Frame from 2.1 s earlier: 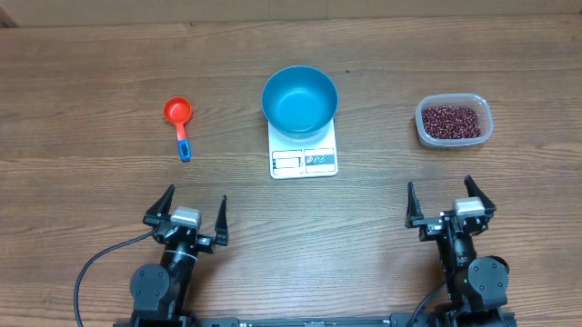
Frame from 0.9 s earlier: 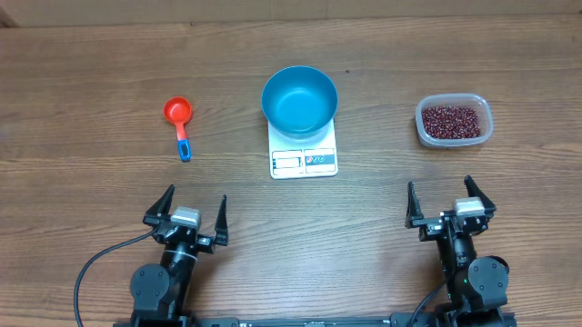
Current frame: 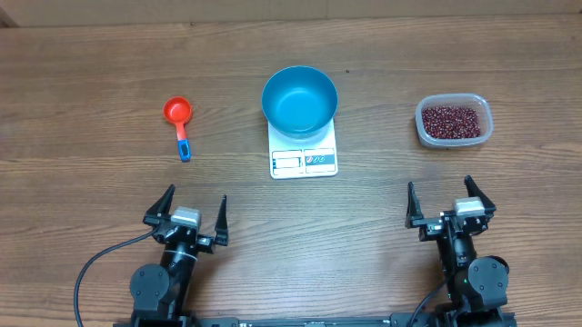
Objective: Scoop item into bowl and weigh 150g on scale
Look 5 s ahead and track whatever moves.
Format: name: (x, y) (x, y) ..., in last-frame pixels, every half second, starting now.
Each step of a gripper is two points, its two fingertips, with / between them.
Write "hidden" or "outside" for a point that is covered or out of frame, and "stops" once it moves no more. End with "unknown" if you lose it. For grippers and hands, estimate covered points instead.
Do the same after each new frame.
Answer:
red measuring scoop with blue handle tip: (179, 124) (179, 124) (179, 124) (179, 124) (179, 124) (179, 124) (179, 124) (179, 124) (179, 124) (181, 121) (185, 111)
robot's left gripper: (175, 187)/(224, 197) (180, 186)/(229, 199) (180, 180)/(229, 195) (176, 139)/(226, 153) (187, 94)/(234, 102) (164, 114)/(183, 108) (158, 106)/(171, 101) (154, 112)/(169, 107) (159, 114)/(171, 111) (169, 116)/(171, 116) (173, 121)/(173, 121)

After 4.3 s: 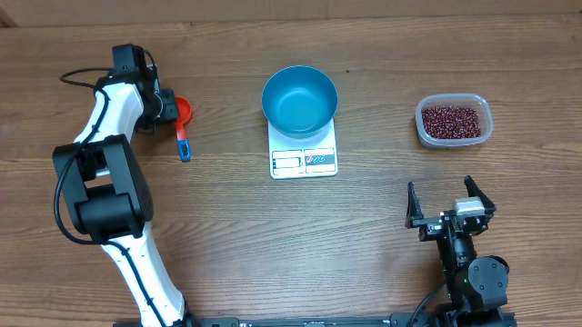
red measuring scoop with blue handle tip: (179, 124) (183, 115) (188, 106) (205, 102) (259, 110) (275, 117) (276, 121) (281, 123) (302, 125) (309, 126) (312, 129)
robot's left gripper: (162, 118)/(173, 115) (174, 118)/(175, 118) (157, 96)/(158, 95) (199, 104)/(199, 103) (251, 108)/(251, 108) (257, 118)/(257, 117) (253, 129)/(253, 129) (260, 130)/(260, 129) (283, 130)/(283, 129) (291, 133)/(291, 132) (293, 136)/(293, 135)
robot's right gripper: (411, 182)/(462, 175) (411, 182)/(462, 175) (411, 182)/(462, 175) (403, 185)/(451, 175) (382, 196)/(417, 186) (376, 175)/(408, 166) (359, 143)/(374, 138) (337, 136)/(348, 140) (316, 146)/(324, 151) (319, 142)/(324, 145) (321, 143)/(323, 144)

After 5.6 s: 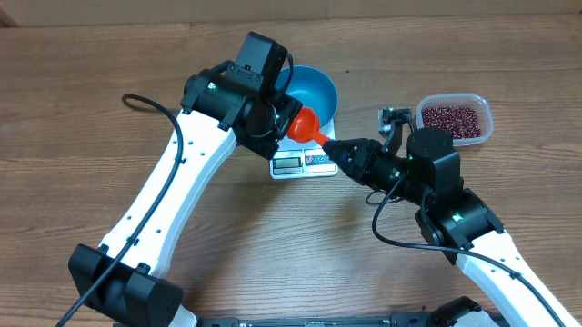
red measuring scoop with blue handle tip: (315, 133) (370, 129) (426, 125) (431, 129) (432, 132) (433, 134) (435, 136) stops
robot's left gripper: (277, 143)/(293, 115) (285, 105)/(295, 105) (313, 129)/(313, 129) (322, 174)/(322, 174) (314, 169)/(314, 169) (315, 168)/(315, 168) (311, 158)/(311, 158) stops
robot's right gripper: (327, 148)/(327, 148) (369, 157)/(369, 157) (427, 137)/(427, 137) (433, 141)/(433, 141) (434, 143)/(434, 143) (435, 145)/(435, 145) stops

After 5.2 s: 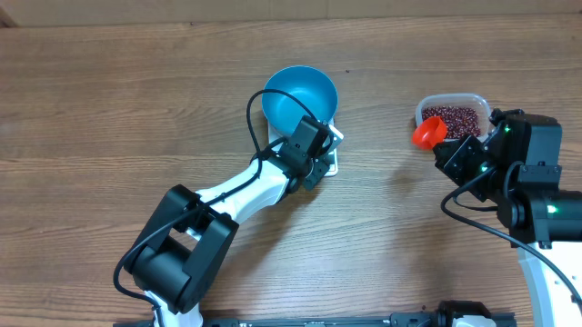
robot's left gripper: (311, 158)/(311, 158) (309, 158)/(309, 158) (309, 158)/(310, 158) (303, 167)/(303, 167) (297, 162)/(297, 163) (271, 157)/(271, 157) (271, 166)/(272, 167) (269, 161)/(276, 166) (263, 157)/(282, 171) (261, 159)/(282, 174) (255, 158)/(287, 181)

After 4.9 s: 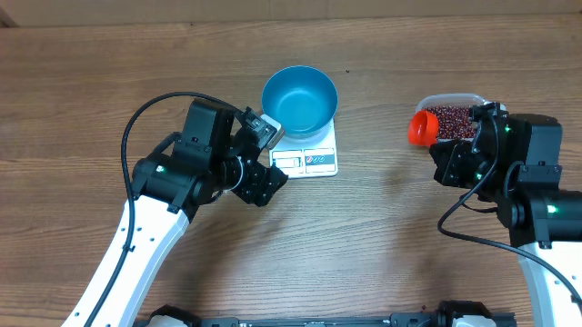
robot's left gripper: (257, 159)/(286, 179) (253, 156)/(290, 182) (248, 155)/(286, 180) (248, 153)/(285, 181) (252, 142)/(284, 178) (233, 120)/(272, 152) (231, 120)/(273, 147) (231, 120)/(273, 147) (227, 126)/(270, 152) (217, 124)/(257, 155) (217, 122)/(255, 152)

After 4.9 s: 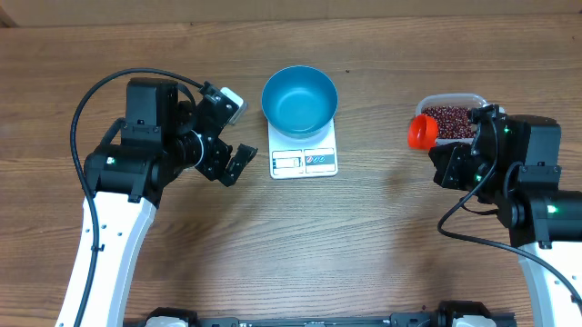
red measuring scoop with blue handle tip: (431, 135) (431, 135) (431, 135) (431, 135) (431, 135) (437, 130) (455, 123) (474, 116) (482, 117) (472, 121) (464, 122)
robot's right gripper: (433, 151)/(433, 151) (433, 151)/(433, 151) (433, 151)/(433, 151) (433, 151)/(433, 151) (433, 151)/(433, 151) (436, 145)/(436, 146) (474, 93)/(474, 93) (495, 98)/(495, 98) (482, 112)/(482, 112) (467, 118)/(467, 118) (456, 119)/(457, 119)

